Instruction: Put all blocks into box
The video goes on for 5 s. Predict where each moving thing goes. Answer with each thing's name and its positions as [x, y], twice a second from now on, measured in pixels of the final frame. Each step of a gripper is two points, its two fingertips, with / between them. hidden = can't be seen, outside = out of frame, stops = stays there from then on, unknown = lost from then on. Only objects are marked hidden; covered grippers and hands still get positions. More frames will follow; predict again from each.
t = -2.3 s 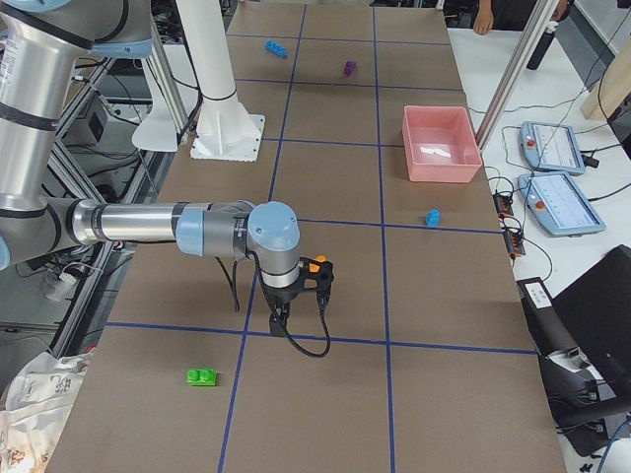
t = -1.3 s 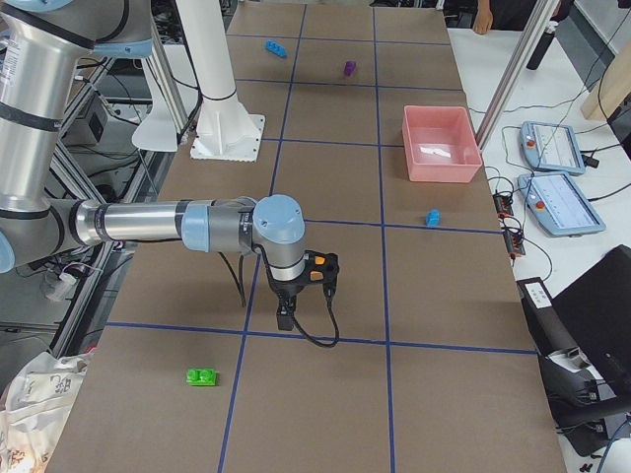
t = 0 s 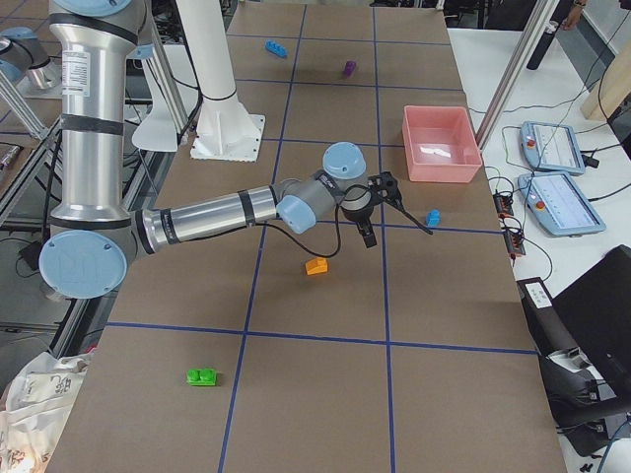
orange block: [317, 266] [317, 266] [317, 266] [316, 266] [316, 267] [317, 264] [332, 243] [370, 200] [408, 157] [433, 140] [440, 145]
robot's right gripper: [359, 218]/[369, 244] [333, 233]/[337, 258] [324, 238]/[325, 261] [321, 240]/[324, 262] [320, 252]/[323, 270] [319, 259]/[322, 275] [329, 241]/[331, 249] [372, 186]/[374, 194] [414, 144]/[415, 151] [438, 135]/[439, 142] [444, 142]/[445, 148]

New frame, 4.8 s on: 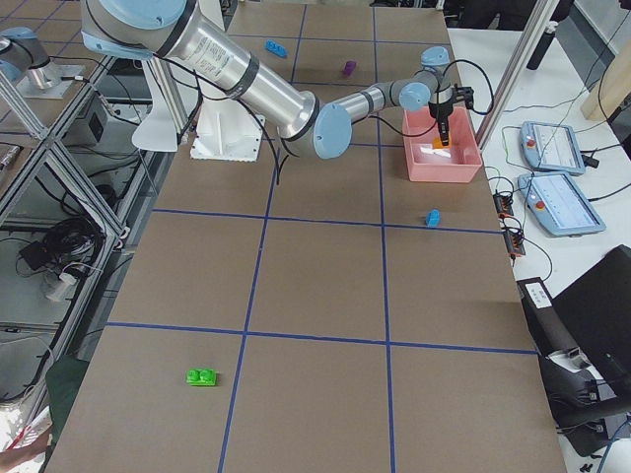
orange block: [441, 143] [438, 148] [436, 154] stops
robot's left gripper: outside outside outside/[362, 6] [369, 23]/[353, 29] [360, 44]/[344, 48] [355, 54]/[338, 57] [357, 61]/[340, 63] [355, 63]/[344, 65] [353, 64]/[347, 65] [358, 58]/[355, 60] [386, 57]/[386, 57]
robot's right gripper: [444, 140]/[445, 146] [444, 136]/[444, 149] [435, 116]/[436, 131] [415, 122]/[418, 139] [392, 141]/[398, 160] [384, 151]/[392, 171] stops

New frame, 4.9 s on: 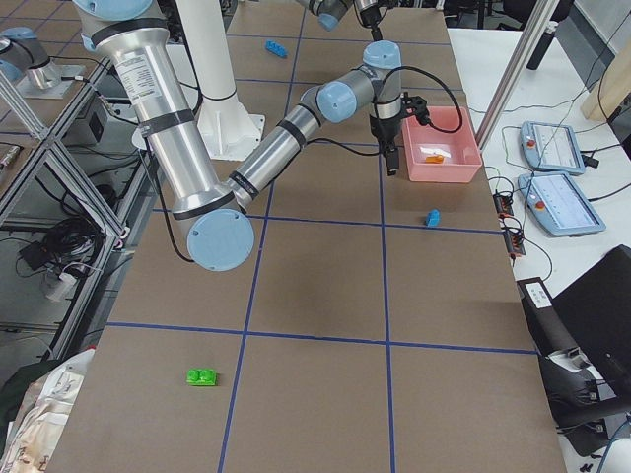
purple block: hidden hidden [425, 111] hidden hidden hidden [422, 129] stops
small blue block: [433, 218] [433, 218] [433, 218] [433, 218] [433, 218] [433, 218] [433, 218] [433, 218] [433, 218] [433, 218] [447, 193]
robot's left gripper: [381, 56]/[382, 57] [408, 82]/[411, 83] [417, 112]/[420, 115] [423, 110]/[427, 113] [425, 109]/[429, 112] [416, 110]/[423, 118] [403, 97]/[404, 108] [399, 94]/[400, 104] stops
robot's right gripper: [383, 154]/[391, 175] [386, 164]/[394, 184] [398, 180]/[406, 200] [409, 184]/[418, 205] [410, 186]/[419, 206] [416, 191]/[425, 211] [428, 191]/[436, 212] [433, 195]/[440, 214] [430, 206]/[436, 225] [431, 215]/[434, 224] [446, 193]/[448, 200]

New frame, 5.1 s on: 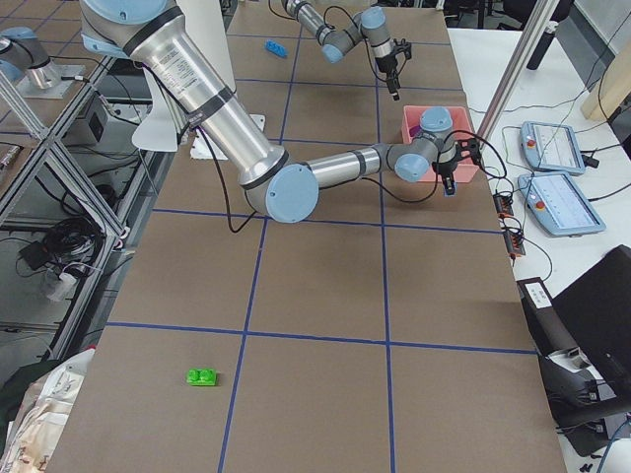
robot's left gripper: [397, 89]/[396, 99] [389, 62]/[383, 73] [387, 59]/[381, 69] [387, 59]/[381, 70] [375, 50]/[369, 61] [352, 40]/[346, 50] [324, 43]/[316, 53] [299, 40]/[289, 49] [288, 36]/[278, 45] [276, 49]/[266, 57] [273, 51]/[264, 57]
robot's right gripper: [448, 186]/[450, 194] [454, 146]/[454, 154] [444, 137]/[444, 146] [436, 129]/[435, 146] [428, 135]/[430, 152] [412, 155]/[416, 175] [400, 172]/[405, 194] [388, 183]/[393, 207] stops

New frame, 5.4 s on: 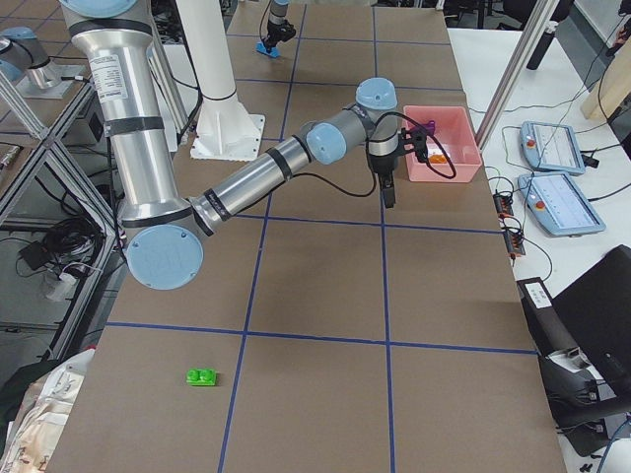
long blue block: [267, 50] [281, 51] [300, 51] [330, 50] [356, 57] [381, 71] [405, 88] [429, 105] [426, 111] [421, 117] [423, 140]
robot's left gripper: [270, 49]/[266, 52] [274, 48]/[271, 51] [304, 50]/[301, 52] [334, 47]/[332, 48] [364, 54]/[363, 54] [396, 72]/[397, 72] [425, 87]/[427, 89] [431, 99]/[433, 104] [428, 105]/[430, 111] [423, 111]/[425, 117] [419, 113]/[422, 122]

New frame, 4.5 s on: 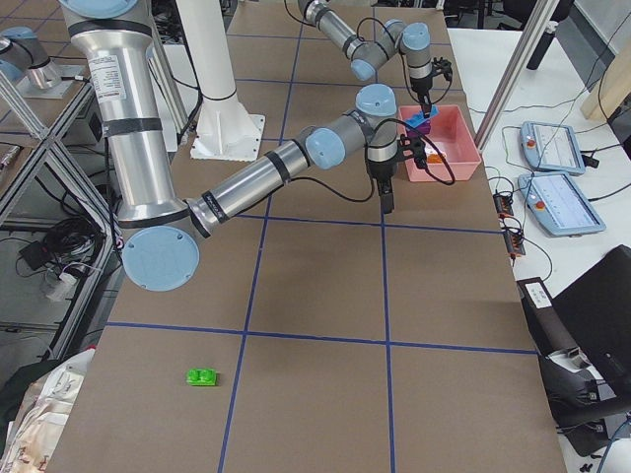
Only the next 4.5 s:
long blue block: [421, 117] [423, 141] stops
robot's left gripper: [423, 111]/[425, 117] [419, 113]/[422, 122] [418, 108]/[420, 122] [408, 92]/[407, 105] [396, 55]/[389, 67] [386, 33]/[376, 43] [383, 29]/[372, 39] stops
robot's right gripper: [382, 187]/[388, 212] [382, 188]/[387, 212] [380, 191]/[385, 216] [369, 210]/[375, 237] [336, 251]/[346, 281] [280, 292]/[292, 325] [234, 327]/[239, 361] [210, 360]/[209, 397] [202, 366]/[199, 403] [208, 360]/[205, 396]

